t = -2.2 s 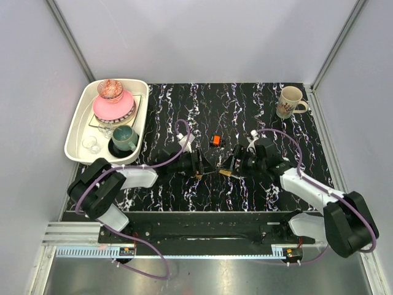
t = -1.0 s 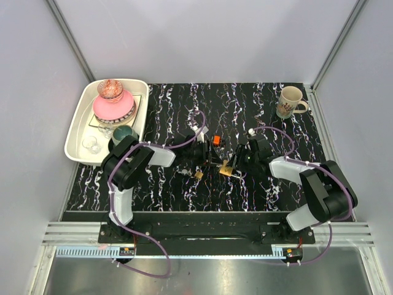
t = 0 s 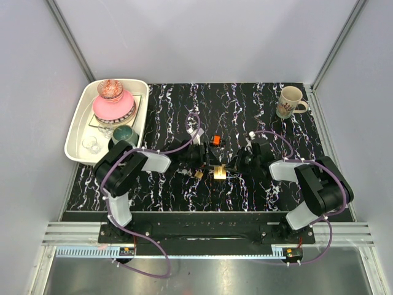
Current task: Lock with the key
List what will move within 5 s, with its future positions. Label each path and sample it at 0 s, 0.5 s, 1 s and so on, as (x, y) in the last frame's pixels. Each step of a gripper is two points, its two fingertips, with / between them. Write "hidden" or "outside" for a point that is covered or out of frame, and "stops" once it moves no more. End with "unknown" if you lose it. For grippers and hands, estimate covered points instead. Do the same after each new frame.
large brass padlock: (223, 173) (222, 173) (221, 173) (222, 173) (222, 173) (218, 178) stops
silver key: (211, 171) hidden hidden hidden hidden (220, 167) (219, 167) (218, 168) (217, 167) stops
robot's left gripper: (214, 166)/(221, 164) (207, 173)/(215, 171) (213, 170)/(220, 167) (214, 166)/(220, 164) (220, 161)/(224, 160) (223, 165)/(227, 165) (213, 169)/(218, 169) (214, 171)/(217, 170) (215, 170)/(218, 169) (216, 170)/(218, 170) (219, 172)/(220, 172)
robot's right gripper: (225, 167)/(226, 168) (222, 169)/(225, 170) (221, 171)/(223, 172) (222, 169)/(223, 170) (218, 175)/(219, 176) (217, 174)/(219, 174) (223, 170)/(230, 172) (219, 174)/(223, 176) (220, 173)/(222, 174) stops

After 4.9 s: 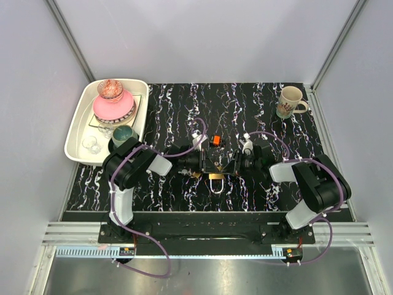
large brass padlock: (216, 181) (213, 165) (194, 149) (158, 146) (163, 147) (164, 145) (169, 145) (173, 144) (174, 144) (175, 142) (176, 141)
silver key: (217, 167) (212, 151) (186, 137) (141, 141) (146, 141) (148, 139) (153, 137) (157, 135) (158, 134) (159, 132) (161, 130)
robot's left gripper: (219, 172)/(220, 172) (217, 168)/(218, 168) (189, 139)/(190, 140) (151, 140)/(152, 141) (155, 141)/(156, 141) (157, 139)/(159, 139) (165, 139)/(166, 139) (166, 138)/(167, 139) (168, 137)/(169, 137) (170, 136)/(171, 136) (171, 134)/(172, 134)
robot's right gripper: (220, 171)/(222, 171) (218, 152)/(225, 152) (218, 141)/(225, 137) (195, 151)/(198, 146) (179, 152)/(179, 149) (178, 151)/(180, 149) (178, 148)/(178, 148) (180, 148)/(180, 148) stops

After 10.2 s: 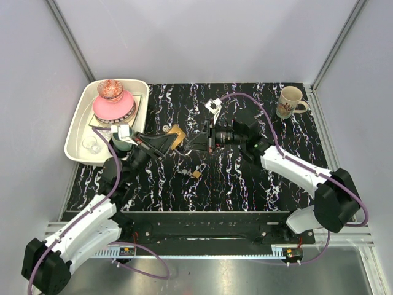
large brass padlock: (179, 140) (178, 136) (177, 133) (177, 131) (177, 128) (177, 125) (176, 122) (177, 125) (184, 155) (187, 180) (181, 163)
silver key: (167, 129) (166, 126) (165, 123) (166, 120) (165, 118) (165, 114) (165, 112) (165, 115) (177, 143) (185, 166) (178, 148)
robot's left gripper: (178, 135)/(179, 135) (176, 130)/(177, 130) (178, 128)/(179, 129) (178, 126)/(179, 126) (178, 126)/(179, 126) (178, 122)/(180, 122) (179, 119)/(180, 119) (178, 121)/(180, 121) (184, 135)/(185, 136) (187, 180)/(189, 181) (183, 160)/(184, 161)
robot's right gripper: (184, 146)/(184, 146) (182, 140)/(182, 140) (183, 138)/(183, 138) (182, 136)/(182, 136) (182, 135)/(182, 135) (181, 131)/(181, 130) (181, 127)/(181, 127) (181, 128)/(181, 128) (179, 143)/(180, 139) (183, 129)/(183, 115) (193, 135)/(194, 124)

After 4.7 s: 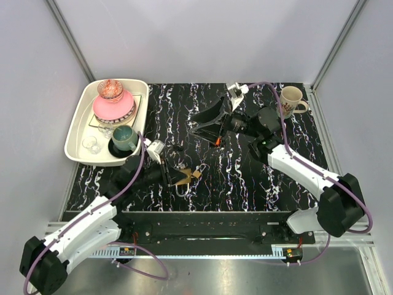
large brass padlock: (183, 181) (180, 147) (181, 137) (182, 138) (182, 138) (182, 137) (181, 138) (179, 141) stops
silver key: (182, 167) (175, 132) (174, 124) (176, 124) (176, 123) (175, 122) (174, 124) stops
robot's left gripper: (185, 174)/(186, 175) (180, 139)/(182, 140) (181, 130)/(182, 131) (183, 131)/(184, 132) (183, 130)/(184, 132) (183, 129)/(184, 130) (176, 125)/(183, 133) (156, 112)/(169, 121) (170, 120)/(173, 123) (172, 121)/(175, 124) (175, 123)/(175, 123)
robot's right gripper: (190, 130)/(191, 118) (195, 142)/(195, 131) (192, 144)/(191, 134) (181, 151)/(179, 144) (178, 150)/(177, 147) (177, 149)/(177, 149) (176, 150)/(176, 150) stops

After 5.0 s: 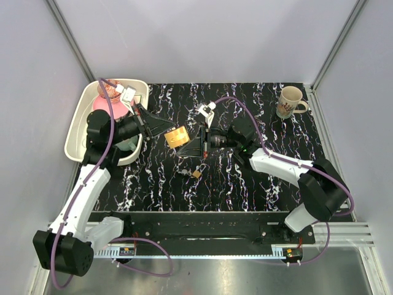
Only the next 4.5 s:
large brass padlock: (179, 141) (179, 141) (178, 143) (179, 147) (183, 150) (203, 162) (212, 169) (214, 170) stops
silver key: (173, 126) (173, 126) (169, 125) (158, 112) (160, 115) (179, 138) (194, 152) (198, 157) stops
robot's left gripper: (175, 123)/(175, 123) (174, 123)/(174, 123) (171, 123)/(171, 123) (155, 104)/(155, 104) (155, 109)/(155, 109) (178, 137)/(178, 137) (196, 147)/(196, 147) (191, 150)/(202, 151) (166, 132)/(184, 135) (146, 131)/(166, 133)
robot's right gripper: (177, 153)/(177, 153) (177, 153)/(177, 153) (175, 152)/(175, 152) (177, 157)/(177, 157) (180, 157)/(180, 157) (204, 170)/(204, 170) (213, 182)/(213, 182) (210, 176)/(217, 176) (222, 166)/(239, 166) (230, 146)/(248, 146)

